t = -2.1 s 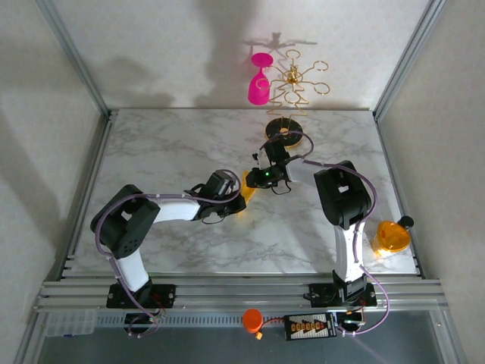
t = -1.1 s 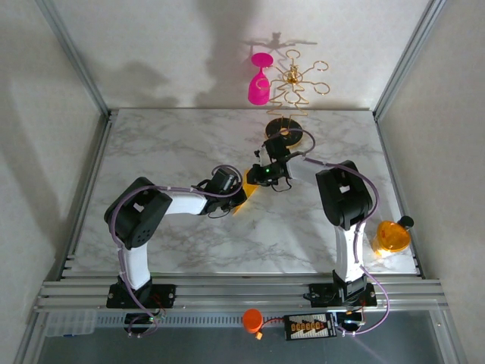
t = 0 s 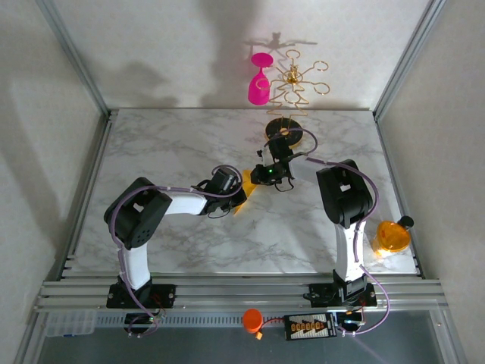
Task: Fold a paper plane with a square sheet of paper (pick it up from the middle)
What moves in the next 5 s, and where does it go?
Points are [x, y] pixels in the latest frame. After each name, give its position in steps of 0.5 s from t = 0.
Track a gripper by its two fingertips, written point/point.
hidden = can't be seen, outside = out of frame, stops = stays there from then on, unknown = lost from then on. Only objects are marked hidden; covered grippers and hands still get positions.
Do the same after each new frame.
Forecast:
robot's left gripper: [243, 197]/[243, 197] [249, 193]/[249, 193] [249, 197]/[250, 197] [240, 210]/[241, 210] [244, 190]/[244, 190] [239, 198]/[239, 198] [239, 198]/[239, 198] stops
robot's right gripper: [253, 181]/[256, 181] [253, 181]/[256, 182] [253, 181]/[256, 182] [254, 182]/[256, 182] [251, 186]/[254, 187] [251, 186]/[253, 187] [248, 192]/[248, 192] [245, 196]/[245, 196] [249, 190]/[250, 191] [267, 172]/[268, 172] [263, 170]/[266, 171]

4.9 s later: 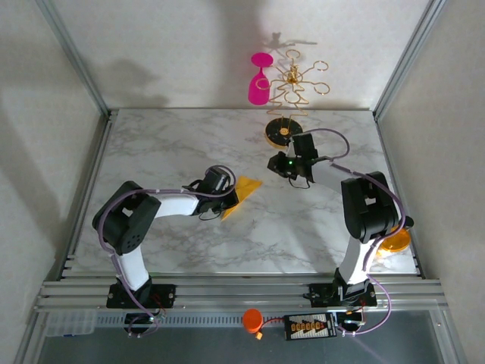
orange folded paper: [242, 193] [242, 193] [242, 193] [242, 194] [240, 194] [238, 196] [240, 197] [242, 197] [217, 178] [205, 183] [202, 182]
robot's left gripper: [236, 200]/[236, 200] [234, 202]/[235, 202] [235, 201]/[235, 201] [227, 184]/[233, 180] [172, 192]/[190, 180] [161, 194]/[181, 180] [163, 194]/[182, 181] [163, 195]/[183, 181] [155, 197]/[173, 181] [173, 197]/[183, 185] [192, 196]/[197, 188]
robot's right gripper: [268, 167]/[271, 168] [248, 188]/[250, 188] [264, 176]/[266, 177] [265, 163]/[274, 167] [236, 181]/[252, 185] [233, 190]/[245, 194] [238, 193]/[245, 195] [243, 193]/[243, 193] [221, 173]/[222, 173] [212, 179]/[212, 179] [210, 180]/[211, 180]

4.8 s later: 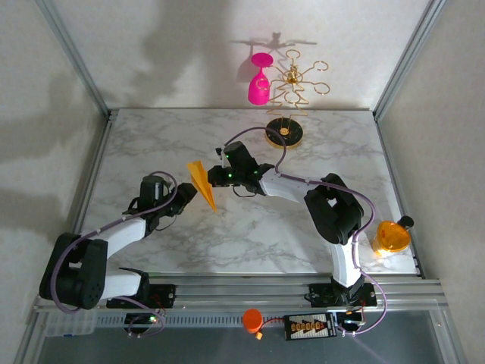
orange folded paper: [202, 181] [203, 184] [204, 186] [208, 188] [212, 190] [214, 192] [215, 194] [216, 195] stops
robot's left gripper: [190, 198]/[196, 190] [194, 191]/[196, 188] [196, 189]/[198, 187] [198, 188]/[199, 188] [204, 188]/[204, 188] [204, 190]/[204, 190] [204, 190]/[204, 190] [200, 196]/[200, 196] [197, 198]/[197, 198] [198, 192]/[200, 189] [208, 196]/[211, 193]
robot's right gripper: [209, 178]/[209, 178] [211, 181]/[211, 181] [210, 181]/[210, 181] [215, 184]/[215, 184] [218, 186]/[223, 187] [217, 186]/[222, 187] [222, 189]/[222, 189] [229, 193]/[229, 193] stops

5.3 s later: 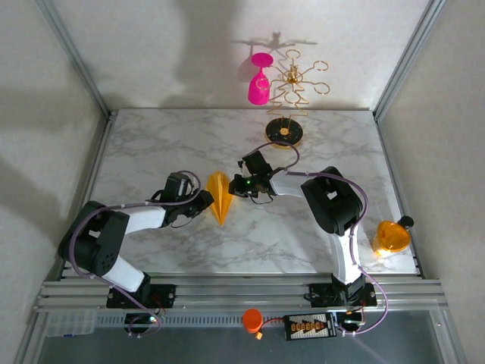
orange folded paper: [220, 196] [220, 196] [221, 196] [221, 196] [221, 195] [222, 192] [222, 192] [222, 194] [222, 194] [221, 194] [219, 180]
robot's left gripper: [210, 203]/[213, 200] [216, 204]/[221, 201] [220, 207]/[227, 204] [219, 206]/[231, 203] [219, 205]/[229, 203] [216, 204]/[223, 201] [214, 205]/[221, 200] [216, 200]/[220, 199] [217, 201]/[221, 200] [219, 200]/[220, 200] [217, 186]/[217, 186]
robot's right gripper: [230, 192]/[230, 192] [230, 192]/[230, 192] [230, 192]/[230, 192] [230, 192]/[230, 192] [230, 192]/[230, 192] [230, 192]/[230, 192] [230, 192]/[230, 192] [230, 193]/[230, 193] [230, 192]/[230, 192] [229, 191]/[231, 192] [248, 166]/[262, 172]

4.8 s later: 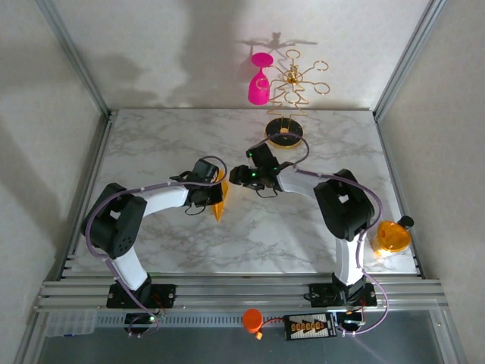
orange folded paper: [219, 193] [218, 162] [220, 160] [222, 157] [224, 156] [225, 154] [226, 154] [224, 154] [221, 154] stops
robot's left gripper: [217, 197]/[218, 197] [218, 165]/[218, 165] [218, 164]/[220, 164] [216, 164]/[223, 164] [217, 162]/[224, 162] [216, 160]/[225, 159] [218, 159]/[227, 159] [217, 154]/[228, 154] [199, 136]/[215, 133] [118, 171]/[142, 154] [108, 192]/[131, 175]
robot's right gripper: [232, 179]/[243, 182] [262, 166]/[277, 173] [265, 166]/[280, 173] [264, 167]/[279, 174] [264, 169]/[279, 175] [264, 169]/[279, 176] [263, 167]/[279, 174] [264, 167]/[279, 174] [272, 150]/[295, 159] [320, 148]/[347, 158] [332, 168]/[359, 177]

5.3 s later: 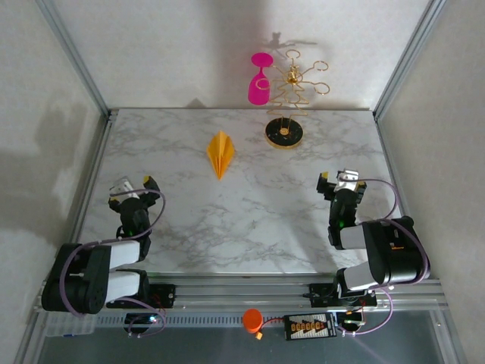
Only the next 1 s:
robot's left gripper: [120, 190]/[144, 178] [132, 183]/[157, 175] [133, 176]/[159, 169]

